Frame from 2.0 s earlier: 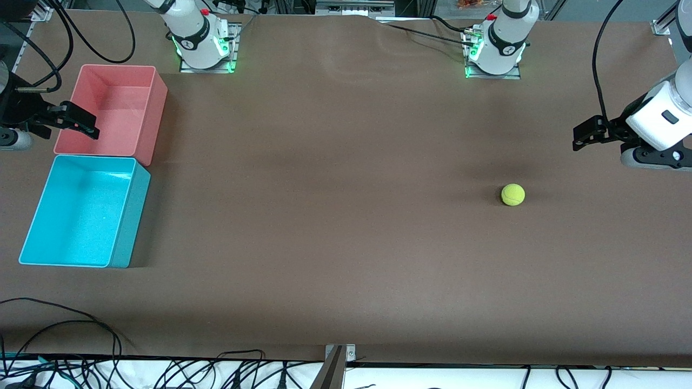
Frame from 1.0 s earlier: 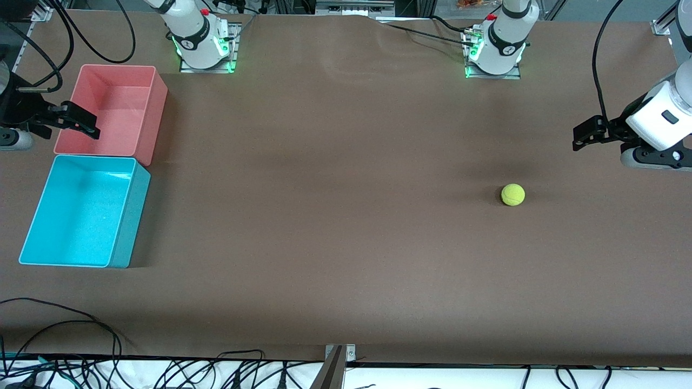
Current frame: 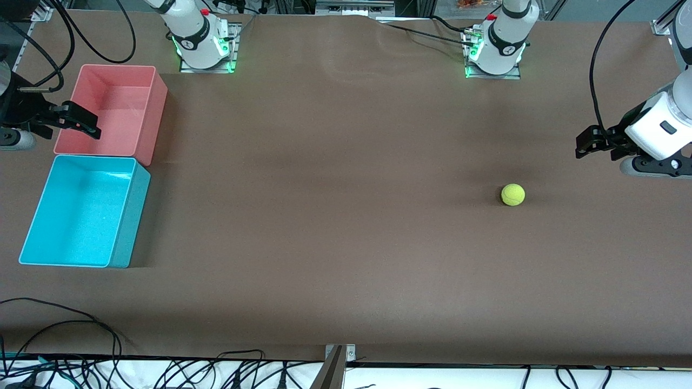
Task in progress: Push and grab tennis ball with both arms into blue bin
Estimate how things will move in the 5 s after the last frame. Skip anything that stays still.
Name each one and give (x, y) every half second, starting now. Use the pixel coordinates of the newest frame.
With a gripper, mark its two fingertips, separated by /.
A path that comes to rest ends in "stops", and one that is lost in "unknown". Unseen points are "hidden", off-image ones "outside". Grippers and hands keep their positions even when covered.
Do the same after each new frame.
yellow tennis ball: (512, 194) (512, 194) (512, 194) (512, 194) (512, 194) (512, 194) (512, 194) (498, 193) (462, 188) (419, 183) (350, 173)
robot's left gripper: (578, 153)/(613, 155) (594, 156)/(595, 156) (586, 166)/(586, 166) (565, 181)/(565, 181) (551, 186)/(551, 186) (538, 194)/(538, 193) (547, 193)/(547, 193) (577, 187)/(577, 186) (511, 186)/(510, 186) (500, 181)/(500, 181) (523, 187)/(523, 187)

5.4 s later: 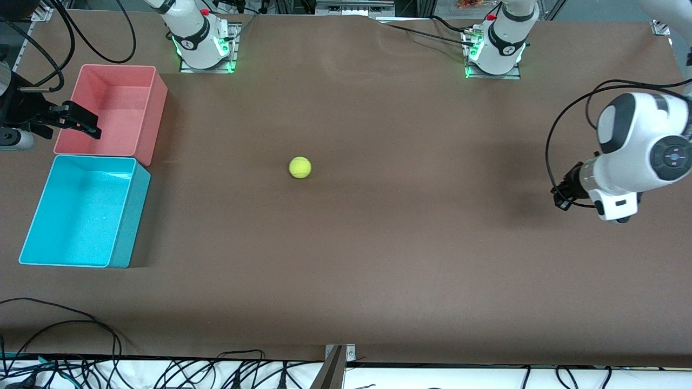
yellow tennis ball: (299, 168) (251, 162) (220, 160) (190, 158) (173, 156) stops
robot's left gripper: (554, 191)/(554, 191) (577, 195)/(577, 194) (590, 195)/(594, 194) (585, 188)/(606, 187) (576, 186)/(618, 186) (575, 185)/(618, 185) (584, 185)/(627, 184) (600, 170)/(643, 167) (588, 151)/(630, 151) stops
robot's right gripper: (53, 135)/(97, 135) (56, 137)/(100, 137) (65, 142)/(107, 142) (77, 144)/(118, 143) (98, 136)/(135, 135) (120, 137)/(155, 135) (134, 145)/(166, 143) (139, 155)/(169, 151) (139, 154)/(169, 151) (146, 155)/(175, 152) (148, 155)/(177, 153)

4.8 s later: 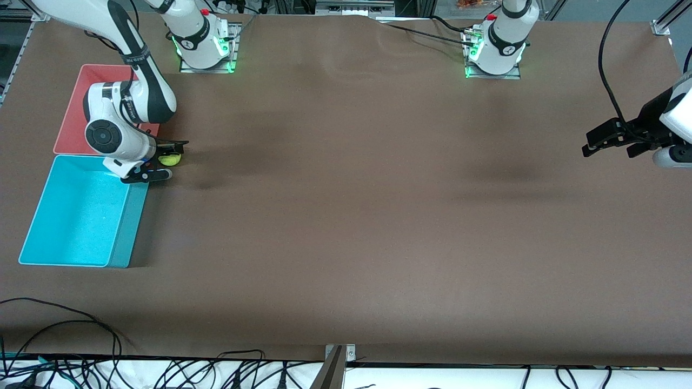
yellow tennis ball: (169, 155) (169, 155) (169, 155) (169, 155) (169, 155) (169, 155) (162, 156) (137, 162) (108, 170) (99, 177) (105, 180)
robot's left gripper: (586, 152)/(627, 153) (579, 145)/(621, 147) (573, 141)/(616, 142) stops
robot's right gripper: (147, 156)/(176, 153) (149, 155)/(177, 153) (148, 152)/(177, 149) (150, 155)/(179, 151) (155, 157)/(183, 153) (157, 157)/(181, 152) (150, 156)/(170, 152) (130, 161)/(153, 156) (81, 176)/(105, 168) (90, 180)/(110, 172) (97, 181)/(115, 173)

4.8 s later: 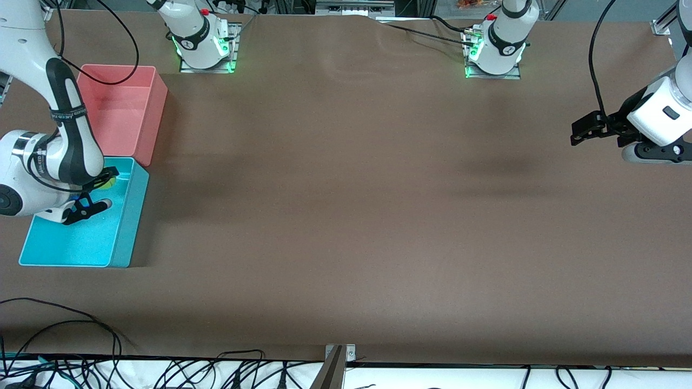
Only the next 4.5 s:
robot's right gripper: (96, 180)/(114, 173) (100, 182)/(117, 175) (94, 185)/(119, 175) (81, 185)/(108, 174) (59, 184)/(90, 170) (63, 187)/(98, 169) (89, 177)/(128, 166) (91, 170)/(134, 163) (70, 161)/(112, 158) (66, 136)/(106, 136)

